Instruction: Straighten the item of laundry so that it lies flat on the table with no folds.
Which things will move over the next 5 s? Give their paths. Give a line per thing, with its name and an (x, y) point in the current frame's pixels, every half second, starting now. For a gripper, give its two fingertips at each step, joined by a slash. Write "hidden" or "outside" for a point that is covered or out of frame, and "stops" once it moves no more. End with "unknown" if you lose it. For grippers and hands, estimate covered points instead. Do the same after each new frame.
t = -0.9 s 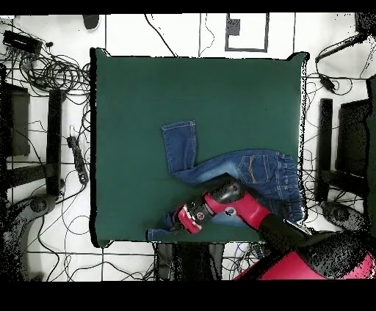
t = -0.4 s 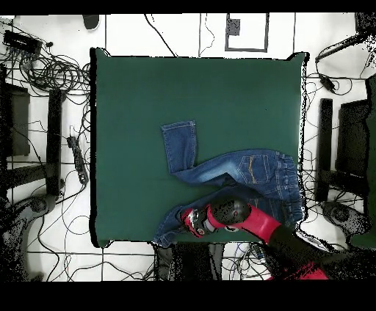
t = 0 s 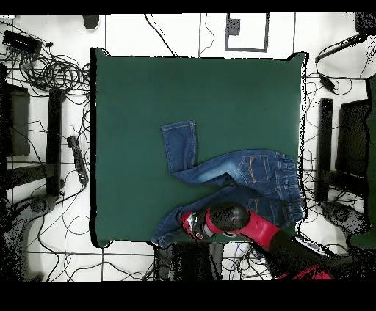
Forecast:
blue denim jeans: (234, 186) (233, 186) (233, 186) (233, 185) (232, 184) (231, 181) stops
gripper: (176, 231)/(176, 231) (169, 225)/(175, 233) (169, 225)/(175, 233) (165, 219)/(171, 227) (158, 199)/(164, 207) (147, 184)/(152, 193) (135, 181)/(141, 190) (144, 182)/(152, 190) (185, 192)/(195, 199) (201, 182)/(210, 189) (211, 173)/(216, 183)

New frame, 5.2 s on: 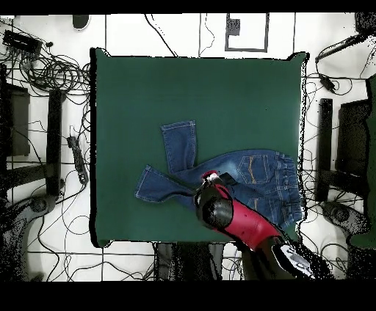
blue denim jeans: (230, 180) (230, 180) (229, 179) (226, 178) (221, 177) stops
gripper: (213, 173)/(217, 183) (219, 177)/(220, 187) (217, 170)/(215, 181) (207, 164)/(206, 175) (205, 161)/(202, 172) (203, 159)/(200, 170) (198, 160)/(196, 172) (195, 182)/(195, 194) (219, 196)/(221, 208) (245, 193)/(247, 204) (256, 191)/(259, 201)

